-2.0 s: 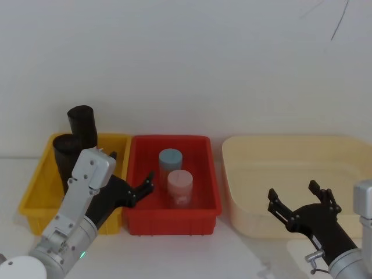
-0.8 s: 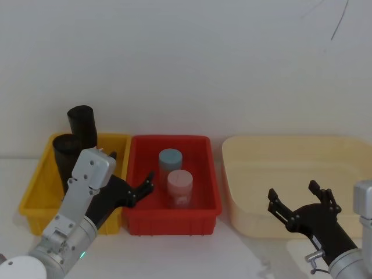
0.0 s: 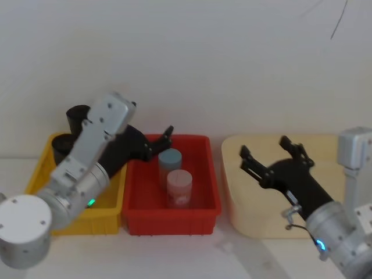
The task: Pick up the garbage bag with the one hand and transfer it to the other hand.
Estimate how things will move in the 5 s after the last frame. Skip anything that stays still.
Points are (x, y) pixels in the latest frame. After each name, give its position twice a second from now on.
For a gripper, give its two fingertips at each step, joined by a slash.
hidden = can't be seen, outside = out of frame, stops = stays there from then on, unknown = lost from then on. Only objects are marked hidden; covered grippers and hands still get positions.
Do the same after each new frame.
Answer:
robot's left gripper: (136, 103)/(172, 129) (70, 90)/(110, 116) (27, 116)/(69, 139) (25, 132)/(65, 152) (32, 148)/(68, 161) (53, 148)/(85, 160) (65, 144)/(95, 157) (69, 142)/(98, 156) (69, 141)/(99, 155) (71, 142)/(99, 155) (77, 144)/(92, 152)
robot's right gripper: (244, 149)/(282, 138) (192, 135)/(230, 120) (171, 147)/(207, 131) (166, 152)/(200, 136) (167, 155)/(201, 141) (166, 157)/(199, 144) (162, 164)/(193, 151) (159, 175)/(189, 160) (162, 180)/(191, 163) (166, 186)/(192, 169) (170, 184)/(188, 173)

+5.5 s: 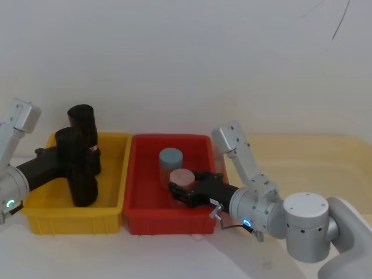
black garbage bag roll: (77, 167) (85, 135) (110, 90) (158, 53) (220, 54) (261, 67) (269, 71) (272, 72) stops
toothpick jar with pink lid: (182, 188) (194, 162) (227, 130) (282, 115) (329, 135) (343, 170) (355, 171) stops
robot's left gripper: (78, 145)/(91, 151) (83, 120)/(96, 127) (109, 64)/(123, 72) (158, 24)/(171, 32) (231, 30)/(242, 36) (268, 45)/(279, 50) (275, 48)/(286, 54) (277, 49)/(288, 55) stops
robot's right gripper: (170, 184)/(188, 173) (177, 163)/(196, 150) (213, 122)/(235, 109) (270, 106)/(295, 94) (320, 122)/(345, 113) (328, 130)/(367, 119) (321, 126)/(360, 112) (301, 112)/(337, 93) (275, 105)/(310, 84) (263, 106)/(297, 85) (252, 97)/(285, 77)

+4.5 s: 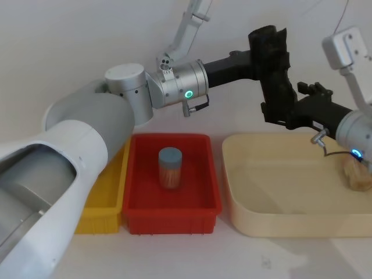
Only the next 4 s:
black garbage bag roll: (273, 73) (272, 73) (271, 72) (271, 72) (280, 72) (310, 100) (341, 157) (347, 168) (332, 182)
robot's left gripper: (278, 50)/(289, 55) (278, 50)/(289, 55) (278, 50)/(289, 55) (278, 49)/(291, 56) (272, 47)/(296, 58) stops
robot's right gripper: (263, 106)/(297, 85) (252, 97)/(285, 77) (255, 89)/(274, 77) (254, 87)/(273, 76) (261, 88)/(280, 76) (298, 87)/(319, 77) (329, 95)/(364, 86) (339, 100)/outside (342, 101)/outside

